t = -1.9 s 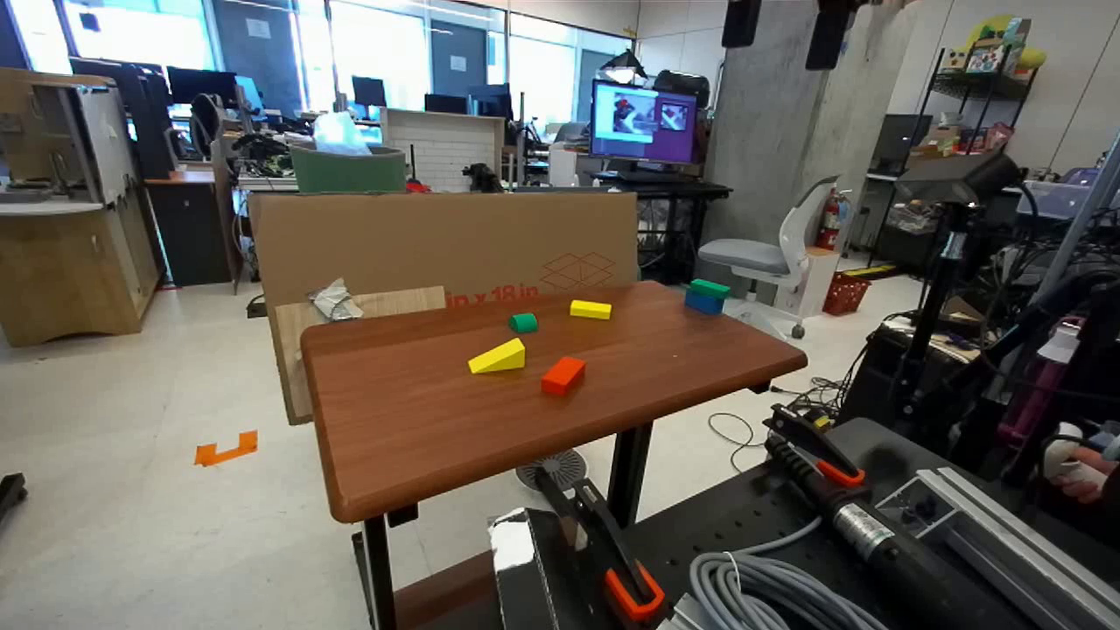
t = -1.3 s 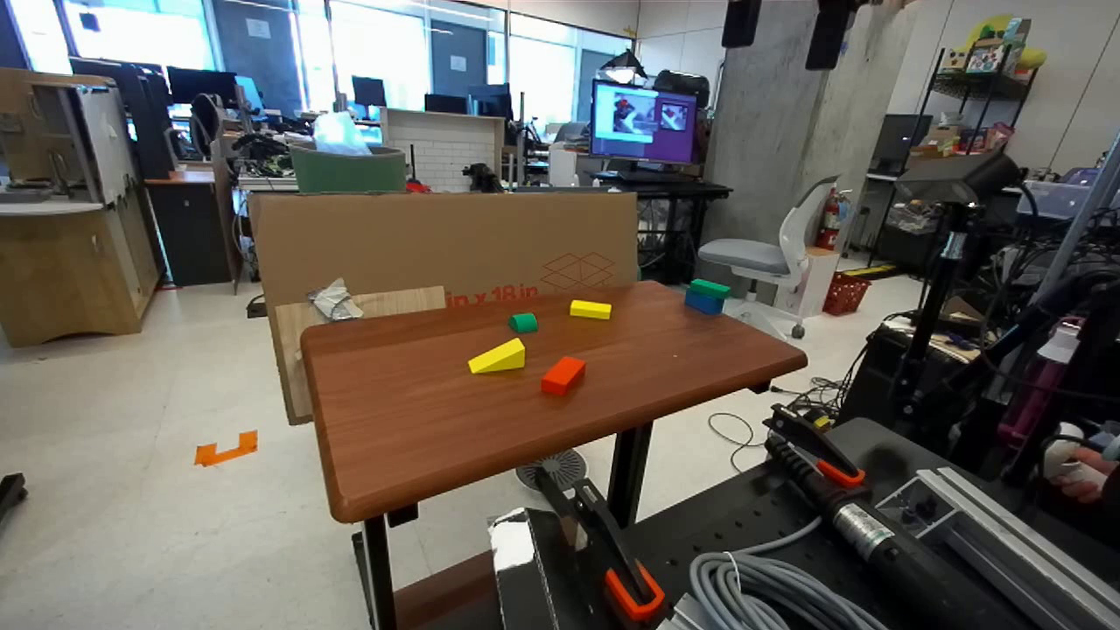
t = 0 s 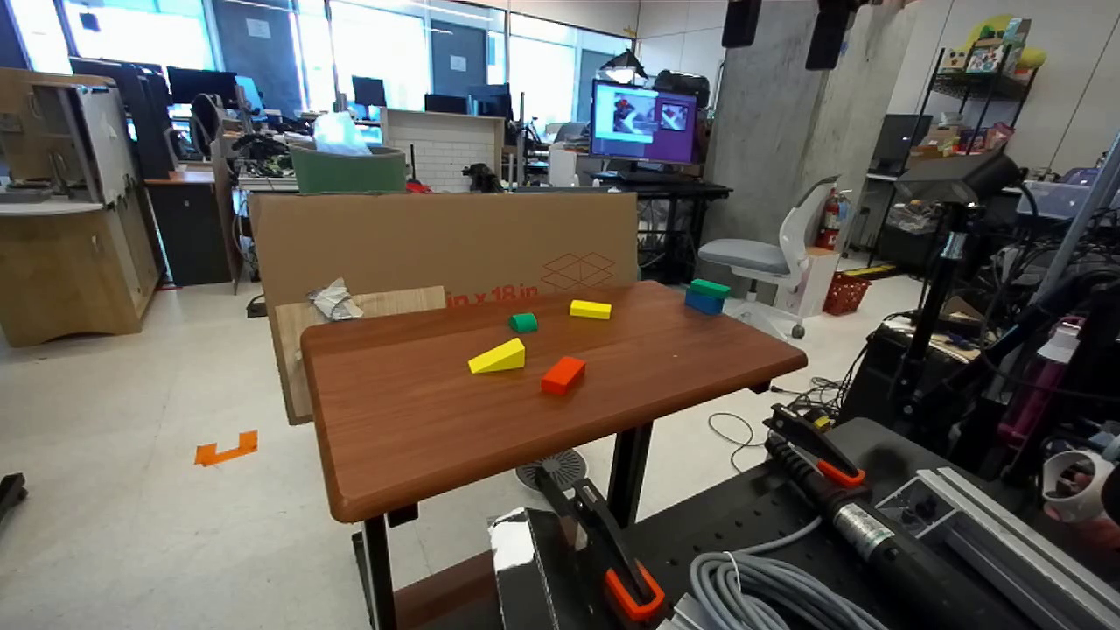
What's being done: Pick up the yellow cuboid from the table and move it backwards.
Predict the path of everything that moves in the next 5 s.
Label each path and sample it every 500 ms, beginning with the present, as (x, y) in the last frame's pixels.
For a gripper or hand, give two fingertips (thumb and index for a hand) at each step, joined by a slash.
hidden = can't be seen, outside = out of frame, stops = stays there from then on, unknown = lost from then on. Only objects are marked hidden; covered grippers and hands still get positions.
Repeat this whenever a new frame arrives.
human hand: (1067, 479)/(1047, 508) (1067, 479)/(1047, 508) (1067, 480)/(1047, 508) (1067, 481)/(1047, 508) (1067, 479)/(1047, 508) (1066, 454)/(1045, 481) (1061, 343)/(1036, 367) outside outside outside (1050, 333)/(1021, 348)
gripper: (820, 68)/(743, 49) (820, 68)/(743, 49) (820, 68)/(743, 49) (820, 68)/(743, 49) (820, 68)/(743, 49) (820, 68)/(743, 49) (820, 68)/(743, 49) (820, 68)/(743, 49) (811, 48)/(735, 28) (777, 42)/(711, 43) (751, 83)/(710, 102)

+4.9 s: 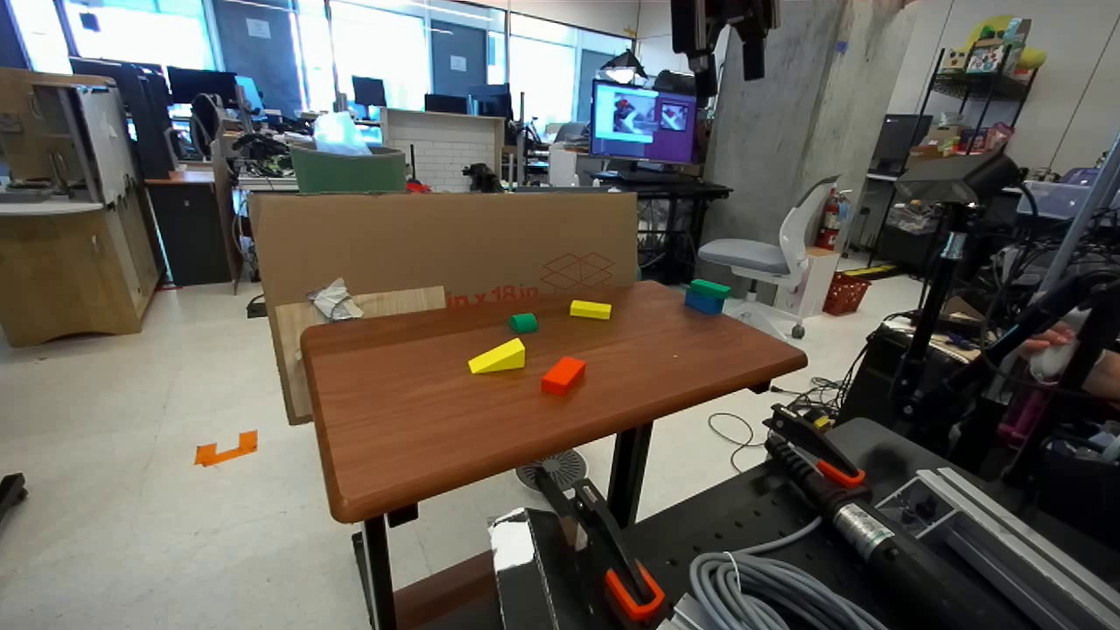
yellow cuboid block: (590, 310) (590, 310) (590, 310) (590, 310) (590, 310) (590, 310) (590, 310) (591, 309) (594, 305) (604, 282) (633, 266)
human hand: (1050, 333)/(1022, 347) (1046, 337)/(1014, 357) (1029, 358)/(995, 382) (1006, 412)/(965, 442) (997, 444)/(965, 462) (1015, 453)/(991, 467) outside outside (1071, 448)/(1041, 469) (1085, 392)/(1067, 413) outside
gripper: (754, 78)/(711, 95) (700, 110)/(676, 131) (648, 123)/(637, 147) (633, 183)/(628, 206) (618, 222)/(616, 245) (607, 256)/(602, 276) (599, 279)/(590, 297) (603, 301)/(594, 319) (604, 304)/(600, 313) (612, 278)/(607, 284) (645, 262)/(638, 268)

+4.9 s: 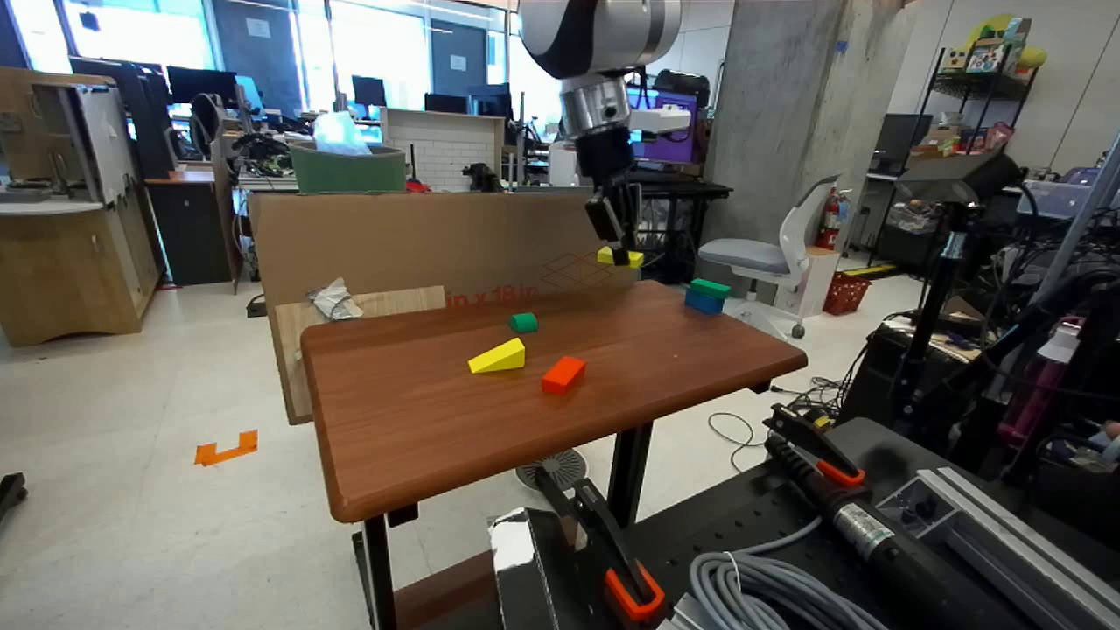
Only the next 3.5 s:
yellow cuboid block: (619, 257) (672, 292) (696, 313) (718, 333) (728, 343) stops
gripper: (631, 257)/(623, 263) (684, 289)/(678, 295) (726, 315)/(720, 323) (742, 337)/(735, 346) (726, 318)/(712, 339) (675, 240)/(654, 266) (641, 151)/(600, 164) (646, 113)/(597, 107)

